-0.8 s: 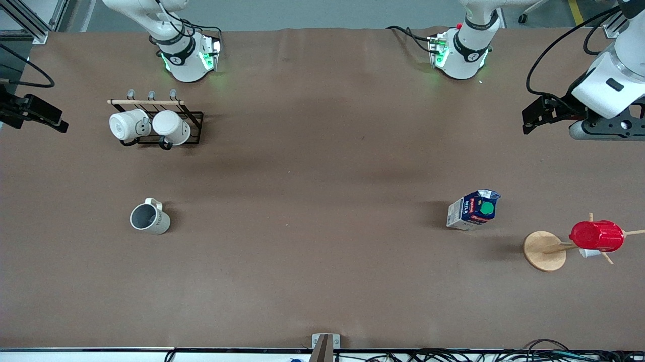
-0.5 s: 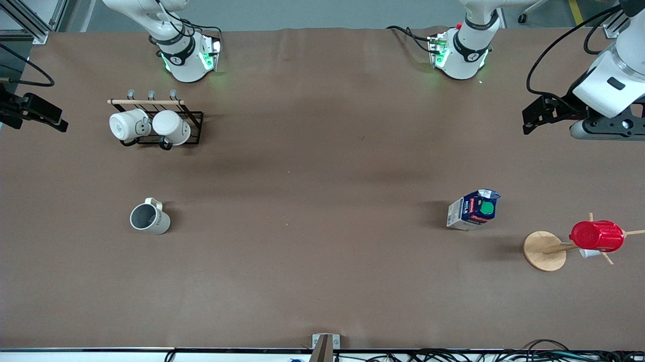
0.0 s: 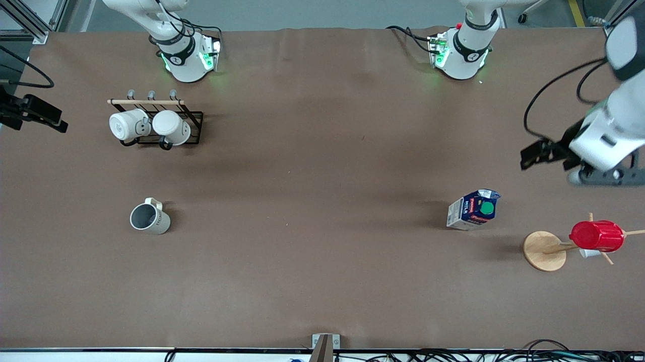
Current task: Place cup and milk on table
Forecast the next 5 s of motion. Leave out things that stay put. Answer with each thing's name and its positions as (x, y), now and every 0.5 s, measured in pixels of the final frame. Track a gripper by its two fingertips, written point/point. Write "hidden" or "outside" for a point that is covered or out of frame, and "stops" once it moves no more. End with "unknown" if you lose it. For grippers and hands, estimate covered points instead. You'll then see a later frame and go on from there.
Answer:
grey mug: (150, 217) (150, 217) (150, 217) (150, 217) (159, 214) (196, 198) (267, 180) (322, 182) (332, 185) stops
blue and white milk carton: (473, 210) (473, 210) (473, 210) (473, 210) (475, 210) (473, 207) (470, 204) (433, 196) (385, 192) (371, 189) (359, 186)
robot's left gripper: (523, 167)/(562, 168) (488, 205)/(521, 207) (477, 206)/(508, 209) (475, 205)/(499, 207) (479, 206)/(490, 206) (481, 203)/(492, 203) (473, 201)/(484, 201) (439, 194)/(450, 193) (381, 188)/(392, 186) (364, 188)/(375, 186) (352, 181)/(362, 180)
robot's right gripper: (23, 127)/(66, 129) (79, 194)/(113, 193) (108, 215)/(138, 211) (121, 219)/(144, 216) (135, 220)/(137, 220) (141, 205)/(143, 205) (251, 181)/(252, 181) (316, 177)/(317, 177) (320, 182)/(322, 182) (311, 182)/(326, 183) (251, 176)/(283, 184)

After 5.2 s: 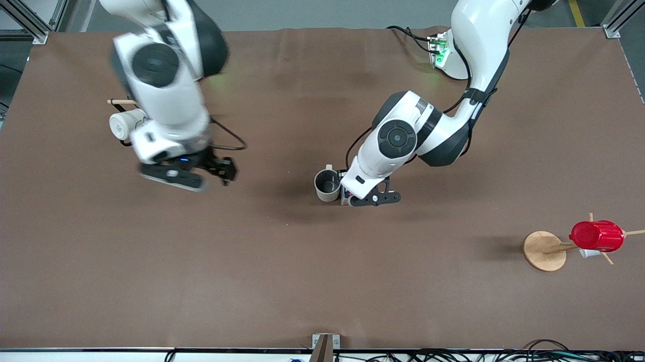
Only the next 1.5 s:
robot's left gripper: (350, 181)/(361, 180) (340, 183)/(369, 181) (424, 198)/(460, 190) (515, 162)/(558, 158)
robot's right gripper: (189, 173)/(224, 182) (68, 154)/(107, 159) (24, 137)/(64, 142) (30, 137)/(70, 142)

